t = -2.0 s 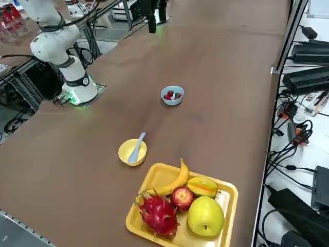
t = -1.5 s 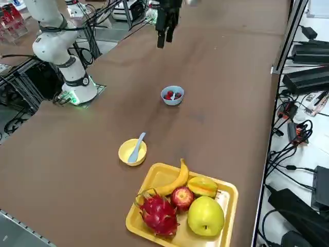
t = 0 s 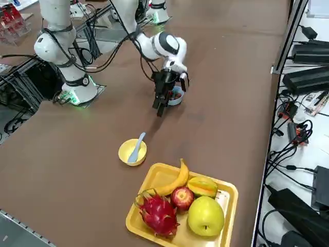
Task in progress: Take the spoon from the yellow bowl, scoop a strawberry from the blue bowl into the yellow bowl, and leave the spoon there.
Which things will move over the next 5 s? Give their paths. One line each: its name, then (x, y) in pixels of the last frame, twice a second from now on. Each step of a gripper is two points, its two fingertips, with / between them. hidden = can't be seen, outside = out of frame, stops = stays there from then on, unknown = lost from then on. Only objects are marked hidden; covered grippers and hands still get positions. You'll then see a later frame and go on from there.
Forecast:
gripper: (155, 108)/(159, 116) (151, 118)/(155, 126) (146, 124)/(150, 132) (143, 129)/(147, 137) (140, 130)/(144, 139) (139, 131)/(142, 139) (140, 132)/(143, 139) (139, 133)/(142, 140) (140, 134)/(143, 140) stops

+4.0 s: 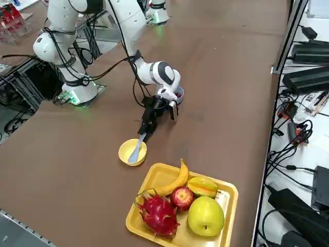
light blue spoon: (136, 149) (136, 149) (136, 149) (136, 149) (137, 146) (140, 137) (146, 125) (159, 100) (171, 76) (176, 73) (177, 78)
gripper: (140, 134)/(143, 140) (141, 135)/(143, 139) (141, 136)/(143, 139) (143, 137)/(143, 138) (143, 136)/(144, 137) (146, 131)/(146, 132) (152, 109)/(152, 110) (164, 74)/(165, 75) (174, 61)/(175, 60) (176, 63)/(178, 63) (174, 70)/(176, 70)

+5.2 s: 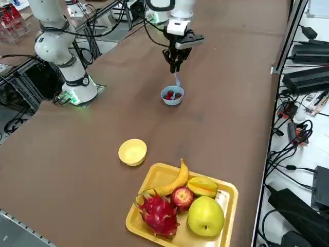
light blue spoon: (177, 80) (178, 84) (179, 85) (179, 85) (178, 86) (176, 86) (174, 86) stops
gripper: (174, 72)/(176, 72) (174, 77)/(176, 76) (173, 78)/(175, 78) (173, 77)/(175, 77) (172, 79)/(174, 79) (171, 80)/(173, 79) (169, 79)/(171, 79) (167, 78)/(169, 78) (168, 77)/(170, 77) (171, 77)/(172, 77) (171, 76)/(173, 76)

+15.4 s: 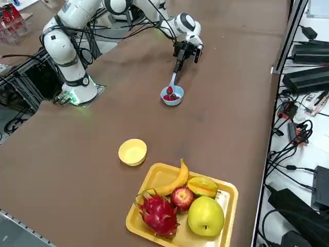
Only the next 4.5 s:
light blue spoon: (171, 84) (171, 82) (170, 80) (165, 79) (160, 86) (154, 98) (145, 113) (141, 121) (136, 129) (132, 137)
red strawberry: (170, 91) (170, 88) (168, 86) (163, 85) (157, 92) (151, 104) (143, 119) (138, 127) (133, 135) (128, 144)
gripper: (175, 73)/(175, 74) (175, 71)/(175, 72) (174, 68)/(174, 70) (171, 67)/(171, 68) (168, 72)/(168, 74) (162, 83)/(162, 84) (153, 98)/(153, 99) (146, 110)/(146, 112) (142, 119)/(142, 120) (141, 123)/(140, 123)

